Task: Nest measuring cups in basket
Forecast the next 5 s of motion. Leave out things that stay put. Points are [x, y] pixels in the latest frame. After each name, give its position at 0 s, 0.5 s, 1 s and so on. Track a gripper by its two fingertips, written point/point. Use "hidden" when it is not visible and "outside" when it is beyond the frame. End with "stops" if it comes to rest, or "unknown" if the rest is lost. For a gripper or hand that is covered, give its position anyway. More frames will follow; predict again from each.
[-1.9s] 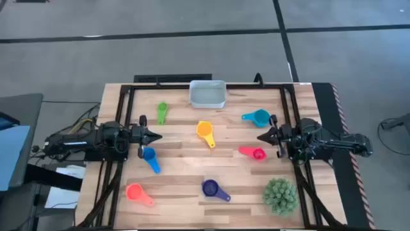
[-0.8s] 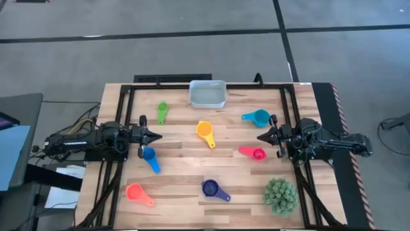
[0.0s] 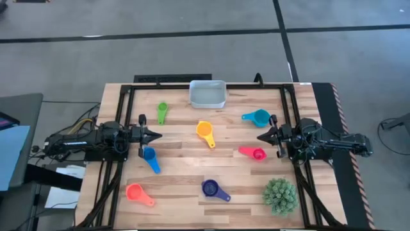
yellow measuring cup: [206, 133] [206, 133] [206, 133] [206, 133] [206, 133] [206, 133] [206, 133] [206, 133] [209, 133] [218, 135] [232, 136]
robot's left gripper: [162, 136]/[162, 136] [160, 126]/[160, 126] [161, 119]/[161, 119] [168, 115]/[168, 115] [168, 117]/[170, 118] [167, 119]/[171, 121] [166, 122]/[169, 124] [165, 126]/[169, 128] stops
robot's right gripper: [258, 139]/[257, 137] [257, 134]/[257, 133] [263, 112]/[263, 111] [252, 111]/[252, 111] [232, 112]/[234, 111] [224, 118]/[228, 117] [208, 124]/[212, 121] [207, 126]/[210, 123] [213, 125]/[213, 125] [220, 125]/[220, 125] [240, 132]/[240, 132]

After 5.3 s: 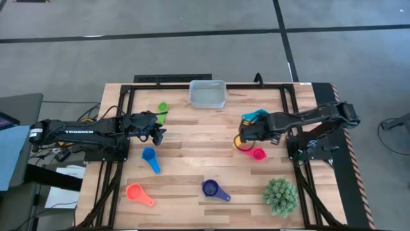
yellow measuring cup: [243, 138] [247, 133] [251, 128] [256, 123] [256, 122] [257, 122] [258, 126] [259, 128] [258, 127] [258, 128] [252, 128]
teal measuring cup: [258, 117] [257, 119] [257, 120] [257, 122] [257, 122] [257, 123] [257, 125] [258, 126] [258, 126] [257, 126] [251, 128]
robot's left gripper: [163, 125]/[167, 129] [163, 124]/[166, 129] [163, 125]/[166, 129] [163, 124]/[166, 129] [165, 125]/[169, 129] [169, 125]/[172, 128] [176, 128]/[180, 130] [206, 125]/[208, 128] [228, 123]/[228, 124] [231, 125]/[231, 125] [225, 124]/[225, 124]
robot's right gripper: [256, 131]/[256, 131] [271, 116]/[271, 117] [265, 117]/[266, 117] [265, 124]/[266, 125] [257, 110]/[263, 113] [250, 108]/[253, 109] [243, 126]/[245, 125] [267, 125]/[270, 125] [266, 134]/[269, 134] [259, 125]/[262, 125] [244, 128]/[247, 127]

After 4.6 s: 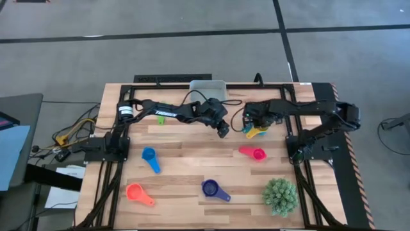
yellow measuring cup: [258, 128] [251, 129] [245, 130] [243, 130] [241, 130] stops
teal measuring cup: [257, 126] [250, 128] [243, 130] stops
robot's left gripper: [230, 125]/[230, 125] [225, 125]/[225, 125] [227, 128]/[227, 128] [233, 132]/[233, 132] [233, 134]/[233, 134] [235, 139]/[235, 139] [219, 128]/[219, 128] [192, 135]/[192, 135] [171, 148]/[173, 152] [162, 156]/[164, 163] [158, 158]/[161, 164]
robot's right gripper: [257, 124]/[260, 123] [242, 129]/[244, 128] [247, 125]/[250, 125] [253, 132]/[256, 131] [246, 136]/[248, 135] [240, 136]/[242, 135] [243, 137]/[245, 136] [229, 154]/[232, 149] [214, 178]/[217, 170] [212, 180]/[214, 173] [212, 181]/[214, 175]

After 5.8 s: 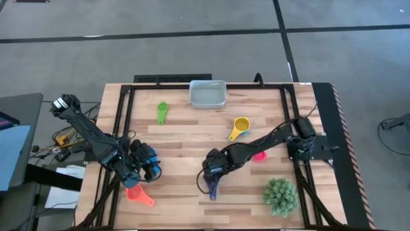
purple measuring cup: [213, 184] [228, 138] [240, 128] stops
coral measuring cup: [139, 194] [139, 194] [139, 194] [139, 194] [139, 194] [139, 194] [139, 194] [139, 194] [141, 194] [147, 197] [160, 191]
robot's left gripper: [158, 156]/[161, 162] [164, 146]/[168, 150] [169, 142]/[173, 146] [163, 143]/[167, 147] [151, 145]/[156, 149] [143, 151]/[148, 154] [140, 158]/[146, 162] [133, 178]/[136, 184] [131, 184]/[134, 190] [140, 189]/[140, 189] [158, 183]/[158, 184]
robot's right gripper: [216, 172]/[216, 171] [237, 131]/[237, 131] [247, 121]/[248, 121] [247, 121]/[249, 121] [244, 121]/[250, 121] [240, 122]/[247, 121] [239, 123]/[245, 123] [233, 128]/[238, 127] [232, 133]/[238, 132] [233, 140]/[237, 139] [234, 146]/[236, 146]

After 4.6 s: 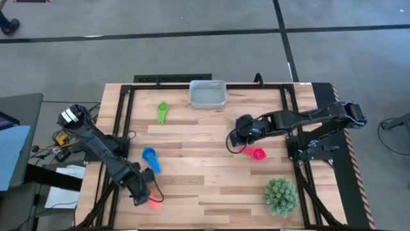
coral measuring cup: [148, 198] [163, 189] [173, 184] [182, 179] [187, 174] [188, 170] [187, 169] [187, 169] [186, 169] [186, 168] [183, 167]
robot's left gripper: [143, 189]/[143, 189] [161, 181]/[161, 181] [174, 168]/[174, 169] [183, 166]/[183, 166] [187, 160]/[187, 162] [185, 152]/[184, 158] [183, 146]/[184, 153] [167, 148]/[169, 154] [168, 152]/[172, 156] [179, 167]/[184, 169] [172, 168]/[178, 170]
robot's right gripper: [234, 141]/[236, 141] [233, 147]/[235, 146] [230, 148]/[231, 148] [222, 152]/[224, 152] [222, 151]/[224, 150] [222, 150]/[224, 149] [222, 150]/[223, 149] [221, 150]/[222, 149] [220, 155]/[222, 154] [221, 155]/[223, 153] [220, 148]/[222, 146]

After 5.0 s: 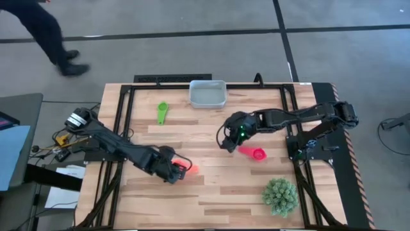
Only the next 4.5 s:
coral measuring cup: [183, 167] [182, 168] [185, 169] [190, 167] [205, 139] [220, 110] [232, 114] [240, 124] stops
robot's left gripper: [172, 168]/[178, 170] [168, 173]/[175, 172] [171, 168]/[173, 168] [183, 156]/[183, 156] [210, 121]/[210, 121] [220, 97]/[220, 97] [233, 101]/[233, 101] [242, 114]/[242, 114] stops
robot's right gripper: [220, 148]/[222, 146] [220, 143]/[222, 141] [222, 144]/[224, 142] [232, 139]/[233, 137] [244, 125]/[245, 124] [251, 118]/[253, 117] [261, 123]/[264, 124] [268, 123]/[270, 124] stops

